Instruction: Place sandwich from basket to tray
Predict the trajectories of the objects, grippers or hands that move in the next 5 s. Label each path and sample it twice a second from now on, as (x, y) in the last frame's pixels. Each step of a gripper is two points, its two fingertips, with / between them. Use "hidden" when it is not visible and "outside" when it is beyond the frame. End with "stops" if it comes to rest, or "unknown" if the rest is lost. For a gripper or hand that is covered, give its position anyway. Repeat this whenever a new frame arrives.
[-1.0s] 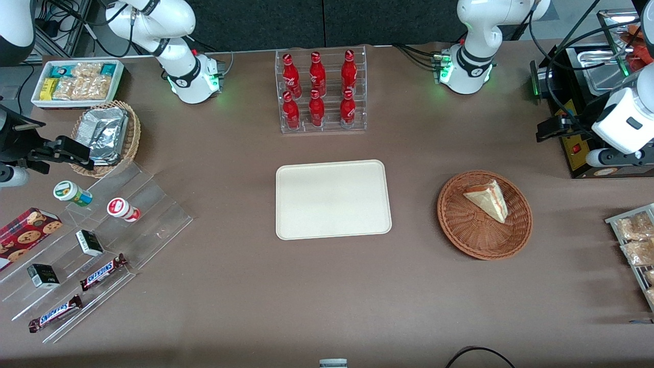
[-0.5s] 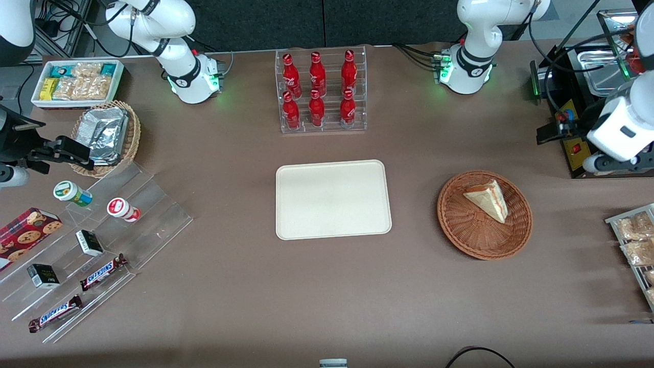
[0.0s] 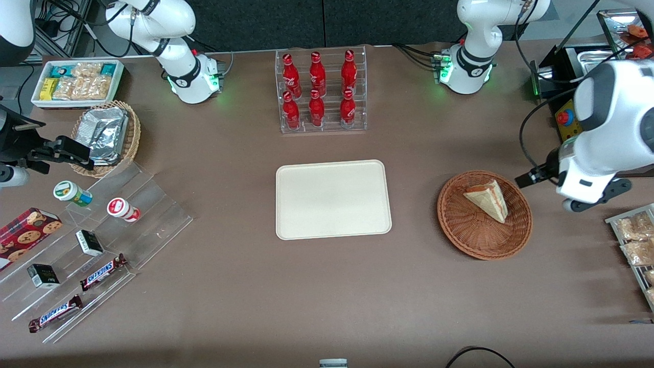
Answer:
triangular sandwich: (488, 199) (488, 199) (488, 200) (488, 200) (488, 201) (485, 195) (463, 182) (403, 184) (357, 188) (339, 194) (332, 196)
gripper: (521, 181)/(552, 166) (501, 196)/(522, 177) (491, 201)/(508, 183) (487, 203)/(503, 185) (481, 206)/(493, 191) (486, 196)/(491, 190) (467, 173)/(472, 169) (396, 166)/(402, 164) (347, 173)/(353, 172) (333, 184)/(338, 184) (328, 187)/(334, 187)

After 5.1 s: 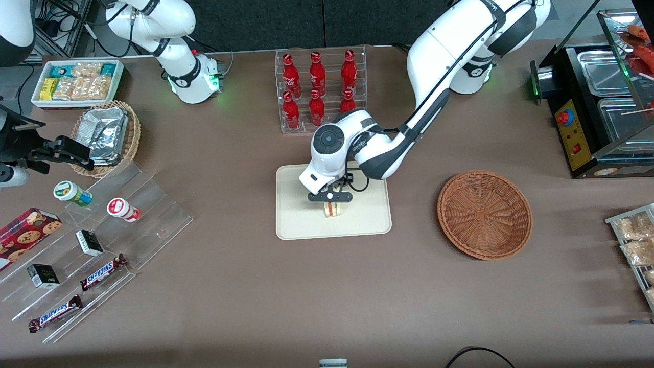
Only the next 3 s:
gripper: (327, 187)/(334, 187) (330, 186)/(356, 182) (384, 188)/(416, 174) (422, 183)/(456, 167) (476, 160)/(516, 149) (527, 139)/(570, 135) (549, 124)/(593, 125)

